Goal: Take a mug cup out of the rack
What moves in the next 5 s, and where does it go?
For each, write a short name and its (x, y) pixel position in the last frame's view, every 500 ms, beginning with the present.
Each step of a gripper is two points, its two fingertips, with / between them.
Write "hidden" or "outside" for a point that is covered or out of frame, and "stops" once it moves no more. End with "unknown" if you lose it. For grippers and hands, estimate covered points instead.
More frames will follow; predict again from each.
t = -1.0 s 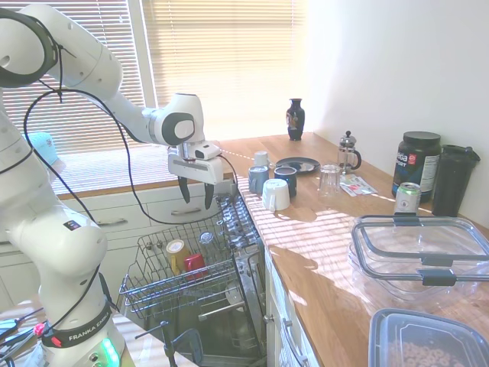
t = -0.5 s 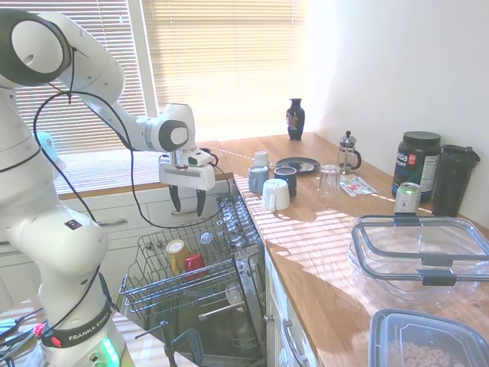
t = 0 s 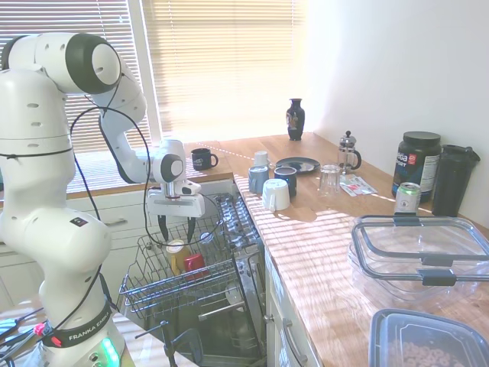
red mug: (196, 267) (196, 267) (196, 267) (195, 265) (195, 263) (194, 262) (194, 261) (194, 261) (189, 238) (198, 206) (231, 187)
gripper: (189, 241)/(168, 239) (193, 252)/(171, 254) (197, 263)/(176, 266) (204, 271)/(184, 274) (207, 267)/(188, 271) (205, 269)/(192, 271) (197, 267)/(190, 268) (191, 267)/(190, 267) (184, 241)/(183, 241) (193, 207)/(193, 208) (227, 188)/(227, 188)

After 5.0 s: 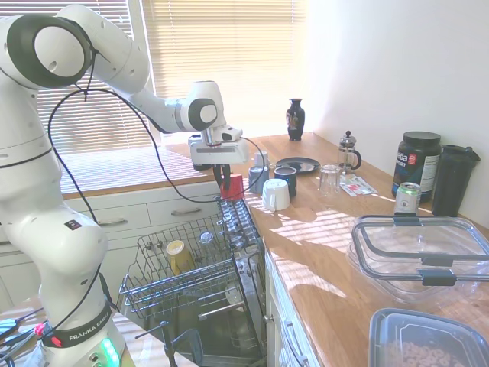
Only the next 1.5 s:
red mug: (231, 187) (251, 182) (260, 187) (263, 189)
gripper: (227, 188)/(227, 188) (247, 183)/(246, 182) (256, 190)/(255, 190) (260, 190)/(259, 190)

